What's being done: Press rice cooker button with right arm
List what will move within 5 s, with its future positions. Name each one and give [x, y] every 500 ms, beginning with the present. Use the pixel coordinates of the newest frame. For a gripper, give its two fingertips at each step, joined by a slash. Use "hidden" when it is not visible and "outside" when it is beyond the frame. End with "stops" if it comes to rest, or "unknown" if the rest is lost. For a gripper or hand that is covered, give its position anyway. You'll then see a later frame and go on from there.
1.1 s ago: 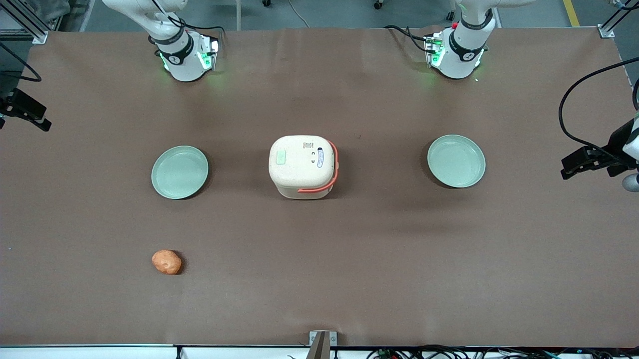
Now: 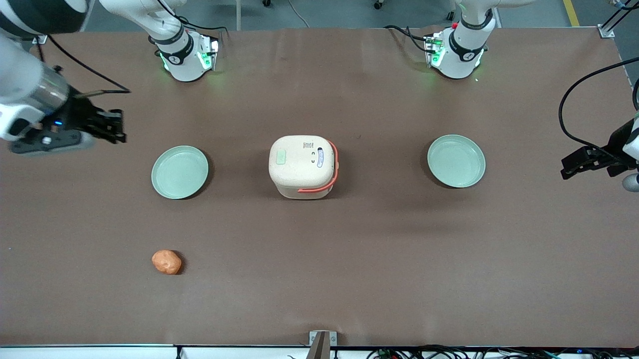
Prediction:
cream rice cooker lid: [302, 161] [302, 161] [302, 161] [302, 161] [302, 161] [302, 159] [312, 151] [327, 147] stops
gripper: [116, 140]/[126, 139] [216, 144]/[217, 144] [268, 152]/[269, 152] [282, 154]/[282, 154] [281, 156]/[282, 156] [280, 156]/[281, 156] [228, 149]/[233, 150] [112, 157]/[140, 166] [24, 139]/[64, 145] [15, 136]/[57, 140] [18, 138]/[59, 142]

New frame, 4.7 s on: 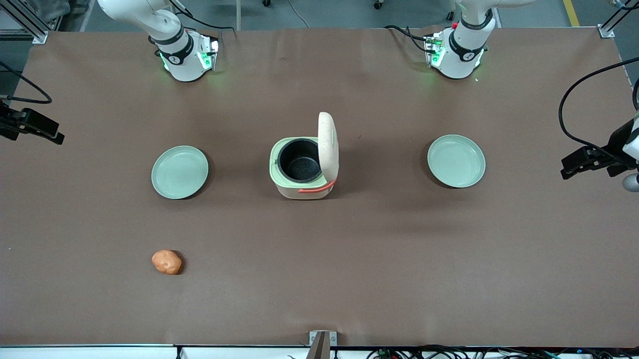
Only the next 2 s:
gripper: [19, 137]/[61, 140] [15, 137]/[57, 142] [7, 137]/[48, 141] [4, 140]/[45, 144] [10, 131]/[50, 133]

